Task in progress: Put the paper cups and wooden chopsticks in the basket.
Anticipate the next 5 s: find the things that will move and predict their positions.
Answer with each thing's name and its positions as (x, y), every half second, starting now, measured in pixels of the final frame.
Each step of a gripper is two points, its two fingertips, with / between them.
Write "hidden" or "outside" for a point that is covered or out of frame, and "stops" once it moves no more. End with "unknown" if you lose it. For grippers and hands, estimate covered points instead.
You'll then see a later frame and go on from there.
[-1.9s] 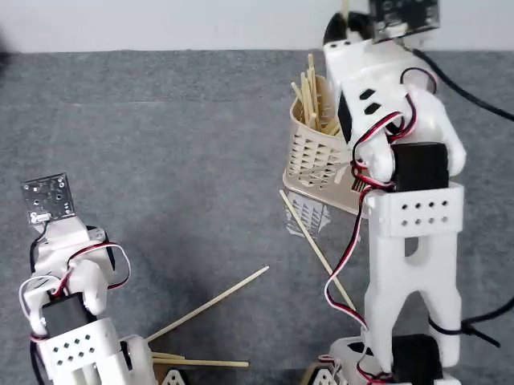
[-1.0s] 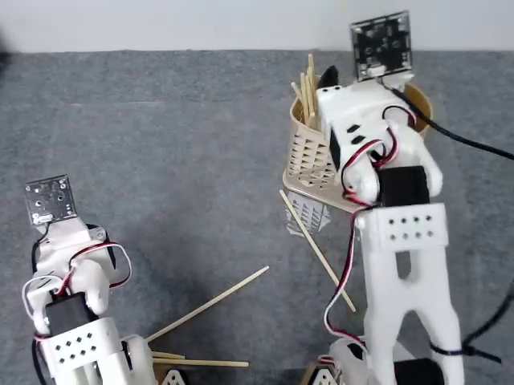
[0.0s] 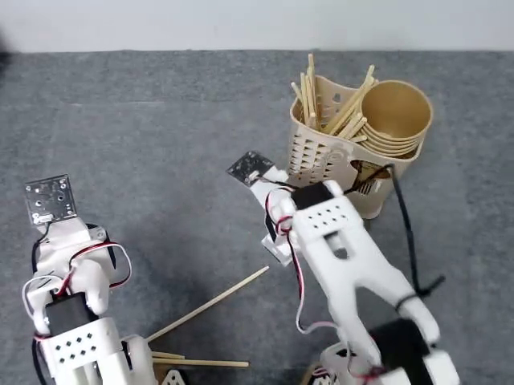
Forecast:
wooden chopstick: hidden hidden hidden hidden (285, 253) (266, 240) (268, 147) (317, 76) (338, 66) hidden (323, 124)
left gripper: (92, 252)/(98, 250) (92, 252)/(98, 250) (92, 252)/(98, 250) (92, 252)/(98, 250) (92, 252)/(98, 250) (92, 252)/(98, 250) (92, 252)/(98, 250) (92, 252)/(98, 250) (92, 252)/(98, 250) (91, 254)/(97, 252) (88, 263)/(95, 261)
right gripper: (289, 243)/(310, 233) (293, 240)/(313, 230) (296, 238)/(312, 230) (300, 236)/(310, 231) (283, 245)/(288, 241) (262, 240)/(267, 236) (267, 152)/(273, 148) (312, 51)/(321, 49) (332, 50)/(347, 49) (312, 118)/(336, 113) (275, 212)/(293, 197)

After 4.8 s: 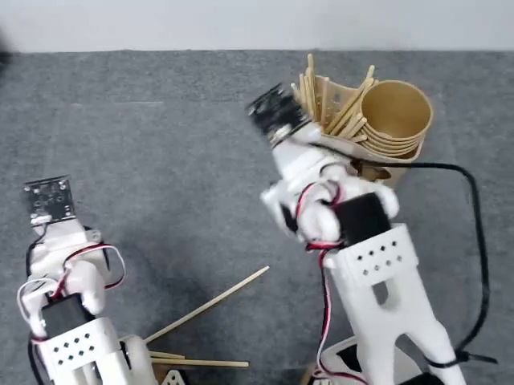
wooden chopstick: (323, 124) (323, 124) (323, 124) (323, 124) (323, 124) (323, 124) (322, 123) (319, 123) (315, 122) stops
wooden chopstick: (206, 306) (206, 306) (206, 305) (207, 305) (216, 298) (252, 245) (267, 140) (287, 128) (307, 117) (323, 108) (323, 108)
left gripper: (90, 257)/(96, 255) (85, 272)/(92, 270) (82, 284)/(88, 282) (82, 284)/(88, 282) (82, 284)/(88, 282) (82, 284)/(88, 282) (82, 284)/(88, 282) (80, 285)/(87, 283) (79, 286)/(85, 284) (76, 289)/(83, 288) (68, 303)/(75, 303)
right gripper: (288, 186)/(309, 173) (255, 251)/(270, 234) (228, 304)/(236, 284) (222, 306)/(226, 295) (223, 301)/(225, 296) (251, 249)/(255, 244) (263, 146)/(271, 142) (274, 138)/(290, 132) (285, 129)/(308, 123) (294, 138)/(321, 130) (293, 215)/(311, 204)

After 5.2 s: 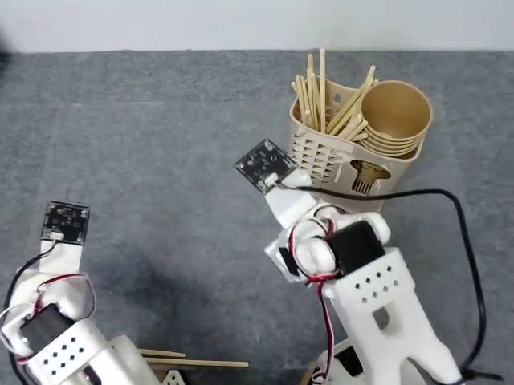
wooden chopstick: (109, 349) (109, 349) (109, 349) (109, 349) (109, 349) (108, 339) (104, 314) (104, 275) (68, 254) (67, 250) (67, 248)
left gripper: (64, 309)/(71, 310) (52, 324)/(67, 327) (40, 325)/(64, 326) (33, 332)/(56, 343) (43, 332)/(59, 352) (57, 337)/(66, 353) (62, 342)/(65, 346) (59, 307)/(63, 311) (45, 283)/(50, 286) stops
right gripper: (292, 245)/(307, 233) (288, 254)/(301, 243) (288, 253)/(301, 243) (288, 253)/(301, 243) (288, 253)/(301, 243) (288, 253)/(301, 243) (288, 253)/(301, 243) (292, 261)/(304, 251) (268, 321)/(278, 305) (248, 353)/(252, 335) (235, 375)/(237, 355)

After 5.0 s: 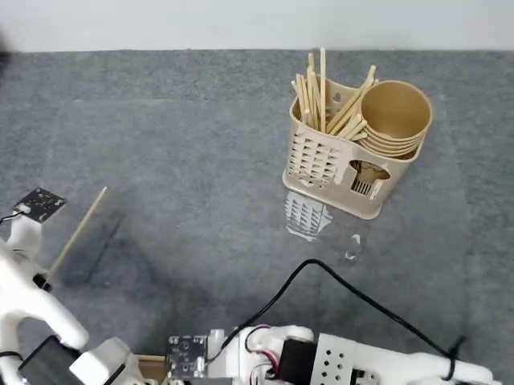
wooden chopstick: (342, 117) (342, 117) (342, 117) (342, 117) (342, 117) (343, 115) (346, 107) (345, 110) (344, 116) stops
wooden chopstick: (312, 122) (312, 122) (312, 122) (312, 122) (312, 122) (313, 119) (315, 109) (314, 112) (313, 120) stops
wooden chopstick: (166, 359) (166, 359) (169, 354) (207, 298) (242, 194) (306, 77) (328, 69) (328, 78) (324, 107) stops
wooden chopstick: (67, 248) (72, 245) (72, 245) (73, 244) (77, 238) (77, 238) (76, 237) (76, 237) (81, 223) (106, 153) (145, 79)
stack of brown paper cups: (391, 128) (391, 128) (391, 128) (391, 128) (391, 128) (392, 126) (397, 116) (397, 119) (399, 125) stops
left gripper: (43, 282)/(47, 286) (47, 280)/(51, 283) (47, 280)/(51, 283) (47, 278)/(52, 282) (48, 272)/(53, 275) (48, 272)/(53, 275) (47, 271)/(52, 274) (47, 271)/(52, 274) (53, 257)/(58, 260) (89, 184)/(94, 186) (137, 111)/(143, 111)
right gripper: (235, 375)/(237, 355) (222, 371)/(224, 352) (222, 363)/(222, 358) (239, 318)/(243, 313) (270, 236)/(277, 231) (306, 121)/(315, 120) (323, 94)/(332, 94) (321, 100)/(333, 100) (312, 129)/(336, 126) (301, 188)/(322, 181) (290, 242)/(309, 232)

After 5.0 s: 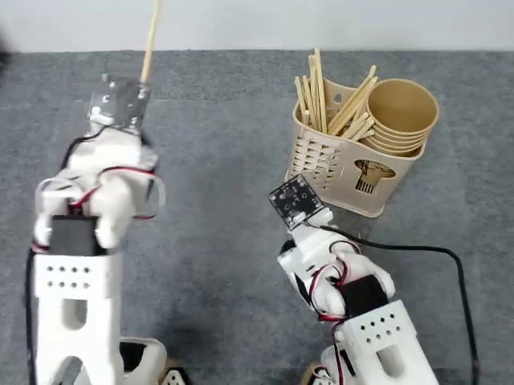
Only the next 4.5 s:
wooden chopstick: (145, 79) (259, 66) (324, 68) (324, 83) (324, 98) (324, 113) stops
left gripper: (137, 111)/(143, 111) (256, 76)/(263, 77) (320, 79)/(328, 81) (289, 87)/(296, 88) (258, 94)/(264, 95) (227, 101)/(232, 103) (124, 169)/(128, 169) (141, 205)/(145, 205) (135, 245)/(141, 245) (136, 265)/(141, 265)
right gripper: (290, 242)/(309, 232) (297, 251)/(316, 241) (300, 251)/(318, 241) (302, 250)/(319, 241) (304, 249)/(321, 240) (306, 248)/(322, 240) (343, 235)/(352, 234) (343, 240)/(350, 239) (341, 258)/(348, 257) (341, 278)/(348, 278)

